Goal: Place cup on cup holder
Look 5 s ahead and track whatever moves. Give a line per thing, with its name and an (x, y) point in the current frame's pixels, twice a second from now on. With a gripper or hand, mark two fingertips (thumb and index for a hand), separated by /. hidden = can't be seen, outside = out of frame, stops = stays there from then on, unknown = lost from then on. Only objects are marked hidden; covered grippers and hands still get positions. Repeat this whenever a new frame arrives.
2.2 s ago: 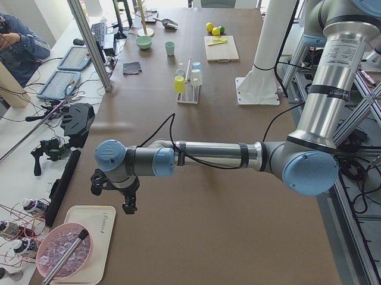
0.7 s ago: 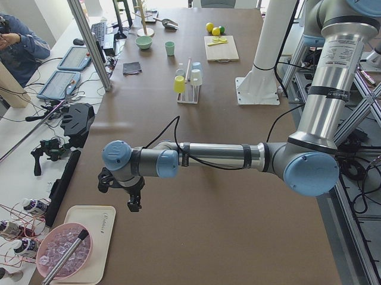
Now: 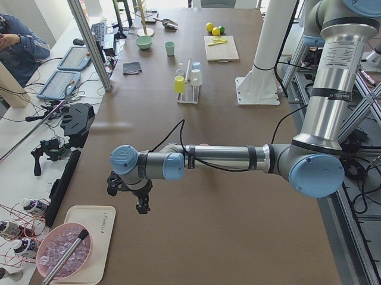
robot's left gripper: (147, 210)/(150, 188) (148, 201)/(150, 181) (148, 174)/(151, 157) (162, 159)/(167, 144) (176, 156)/(182, 142) (189, 154)/(195, 140) (193, 159)/(201, 146) (195, 162)/(203, 148) (198, 163)/(206, 150) (201, 164)/(208, 151) (203, 163)/(210, 151)
robot's right gripper: (190, 9)/(190, 4) (188, 9)/(188, 4) (183, 17)/(181, 12) (178, 28)/(174, 23) (166, 34)/(163, 28) (156, 40)/(155, 35) (159, 51)/(158, 45) (163, 53)/(161, 47) (163, 53)/(160, 48) (164, 55)/(161, 49) (166, 56)/(163, 50)

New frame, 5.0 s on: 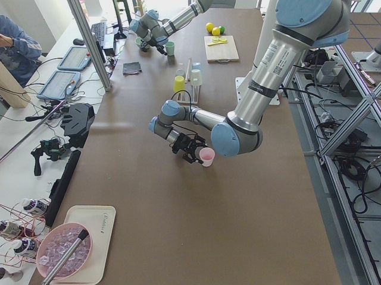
pink cup: (207, 157) (200, 154) (194, 151) (188, 140) (181, 127) (174, 106) (175, 88) (183, 75) (190, 65) stops
green cup: (170, 49) (170, 49) (170, 49) (169, 47) (169, 46) (163, 42) (161, 39) (164, 37) (165, 38) (165, 43) (167, 48)
hand on the right: (1, 36)/(0, 40) (1, 36)/(0, 40) (1, 36)/(0, 40) (0, 36)/(0, 40) (0, 36)/(0, 40) (1, 40)/(0, 44) (6, 48)/(4, 53) (14, 61)/(13, 66) (20, 71)/(20, 76) stops
robot's left gripper: (203, 163)/(210, 151) (205, 163)/(211, 153) (196, 159)/(202, 149) (179, 145)/(185, 137) (175, 131)/(182, 124) (170, 109)/(176, 102) (172, 93)/(180, 87) (176, 82)/(183, 76) (190, 72)/(196, 66) stops
robot's right gripper: (166, 56)/(163, 50) (168, 56)/(165, 50) (170, 55)/(167, 49) (171, 55)/(167, 49) (170, 52)/(167, 48) (162, 47)/(159, 42) (160, 46)/(156, 42) (157, 45)/(153, 41) (165, 40)/(160, 38) (164, 42)/(158, 40) (166, 51)/(158, 48)

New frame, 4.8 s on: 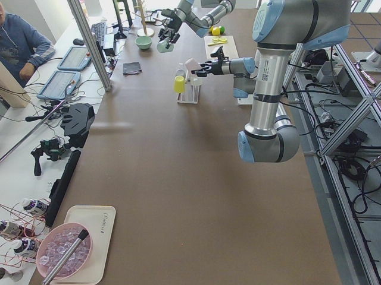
pink cup: (193, 66) (193, 68) (193, 70) (193, 72) (192, 73) (194, 80) (196, 86) hidden hidden hidden hidden
green cup: (165, 46) (172, 52) (177, 56) (177, 59) (177, 62) (178, 62) (179, 62) hidden hidden hidden hidden
robot's left gripper: (191, 73)/(195, 67) (192, 74)/(196, 69) (192, 76)/(196, 71) (191, 77)/(195, 72) (191, 78)/(195, 73) (191, 79)/(196, 72) (191, 77)/(197, 69) (183, 72)/(190, 64) (166, 81)/(173, 73) (155, 101)/(162, 90) (149, 137)/(152, 123)
robot's right gripper: (165, 49)/(158, 46) (170, 52)/(162, 50) (179, 59)/(171, 57) (177, 61)/(169, 60) (178, 65)/(170, 63) (178, 64)/(171, 62) (180, 63)/(172, 62) (180, 63)/(172, 61) (181, 60)/(171, 59) (181, 54)/(170, 53) (169, 44)/(159, 42)

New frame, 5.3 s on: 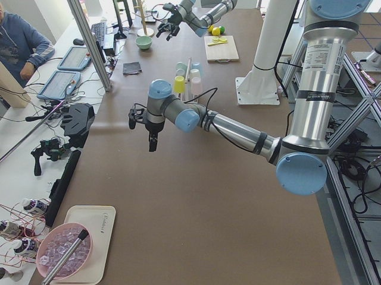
hand on the right: (22, 71)/(22, 77) (20, 70)/(20, 76) (19, 69)/(18, 75) (16, 63)/(15, 68) (12, 52)/(10, 57) (8, 41)/(5, 45) (6, 36)/(2, 40) stops
robot's left gripper: (153, 161)/(152, 145) (163, 196)/(161, 176) (169, 200)/(168, 179) (166, 197)/(168, 176) (167, 197)/(169, 176) (169, 196)/(171, 175) (170, 195)/(172, 174) (170, 194)/(172, 173) (172, 187)/(173, 166) (174, 188)/(175, 168) (174, 189)/(175, 169)
robot's right gripper: (163, 40)/(155, 37) (159, 41)/(153, 36) (161, 38)/(160, 31) (171, 26)/(171, 20) (186, 20)/(185, 14) (194, 15)/(194, 10) (191, 9)/(192, 4) stops

